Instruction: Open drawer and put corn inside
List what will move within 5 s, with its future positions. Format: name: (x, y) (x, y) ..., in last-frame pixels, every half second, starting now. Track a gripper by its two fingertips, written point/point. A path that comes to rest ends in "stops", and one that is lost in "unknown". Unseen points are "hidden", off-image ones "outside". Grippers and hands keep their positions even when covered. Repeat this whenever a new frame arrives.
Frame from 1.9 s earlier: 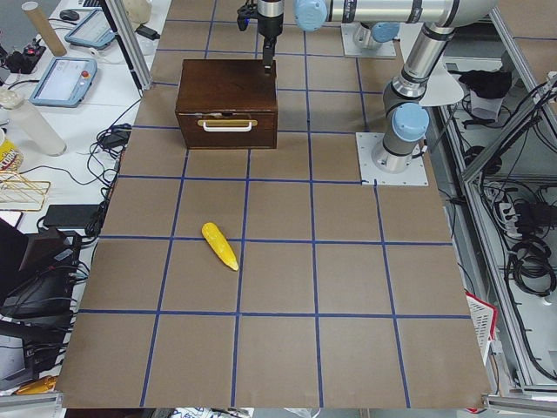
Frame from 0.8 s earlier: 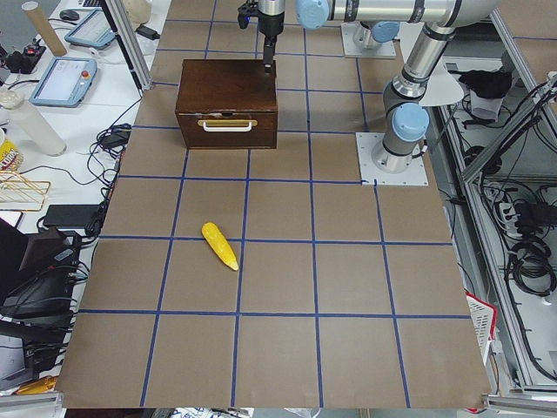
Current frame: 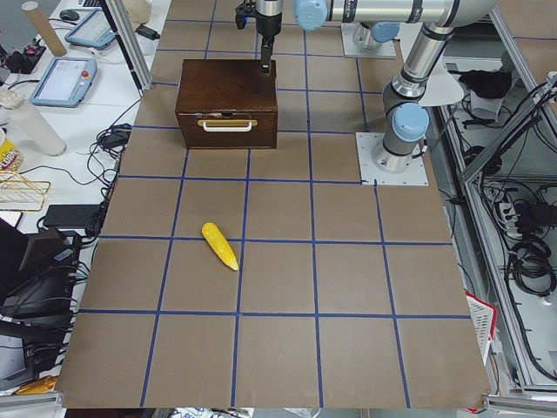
robot's left gripper: (266, 74)/(269, 57) (262, 79)/(263, 61) (259, 86)/(260, 68) (251, 100)/(253, 81) (244, 124)/(249, 102) (243, 136)/(247, 113) (241, 146)/(243, 123) (237, 148)/(238, 125) (234, 147)/(233, 123) stops

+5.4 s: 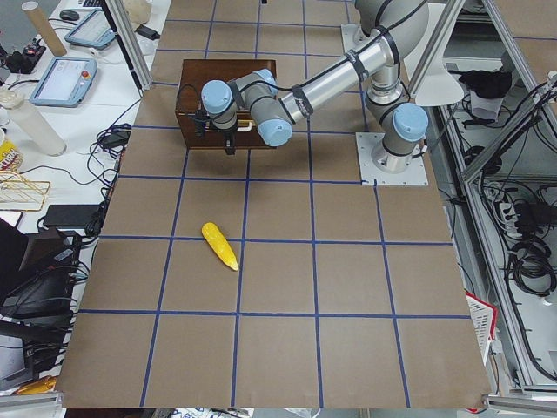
wooden drawer with white handle: (228, 110) (228, 111) (228, 112) (228, 113) (228, 115) (228, 117) (228, 119) (228, 122) (227, 127) (227, 132) (227, 137)
robot's left gripper: (233, 151)/(232, 128) (232, 152)/(231, 129) (231, 154)/(230, 131) (228, 156)/(228, 133) (229, 159)/(229, 136) (228, 161)/(229, 139) (226, 163)/(228, 140) (225, 166)/(228, 143) (225, 172)/(228, 149) (223, 175)/(227, 152) (224, 183)/(229, 159)

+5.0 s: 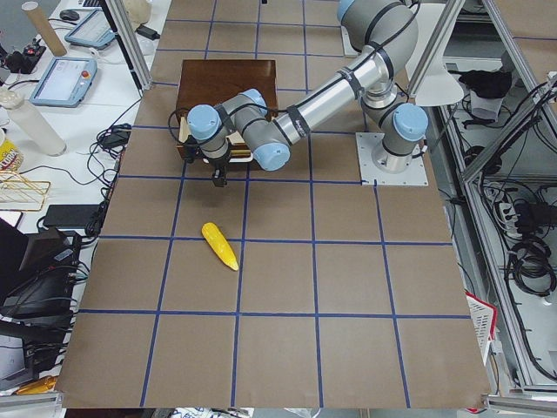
yellow corn cob: (219, 246) (219, 246) (219, 246) (219, 246) (219, 246) (219, 246) (220, 245) (222, 245) (222, 244) (224, 228) (227, 205)
robot's left gripper: (224, 183)/(229, 159) (223, 186)/(229, 162) (222, 183)/(228, 159) (214, 190)/(227, 168) (215, 220)/(234, 200) (215, 240)/(236, 223) (214, 248)/(236, 233) (213, 252)/(234, 238) (219, 246)/(226, 242) (218, 231)/(224, 227) (226, 206)/(231, 201)

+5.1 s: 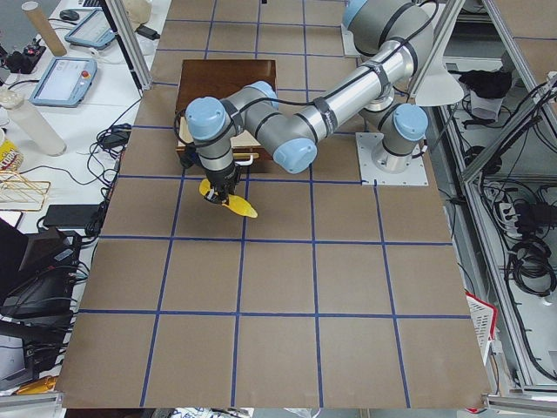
yellow corn cob: (228, 199) (228, 155) (227, 127) (225, 129) (222, 130) (225, 134) (228, 139) (231, 143) stops
robot's left gripper: (227, 197)/(231, 192) (229, 157)/(231, 152) (229, 124)/(230, 119) (230, 125)/(231, 121) (224, 134)/(225, 129) (227, 137)/(228, 132) (229, 143)/(230, 132) (226, 143)/(228, 124) (224, 128)/(227, 107) (228, 97)/(230, 77) (241, 71)/(243, 53)

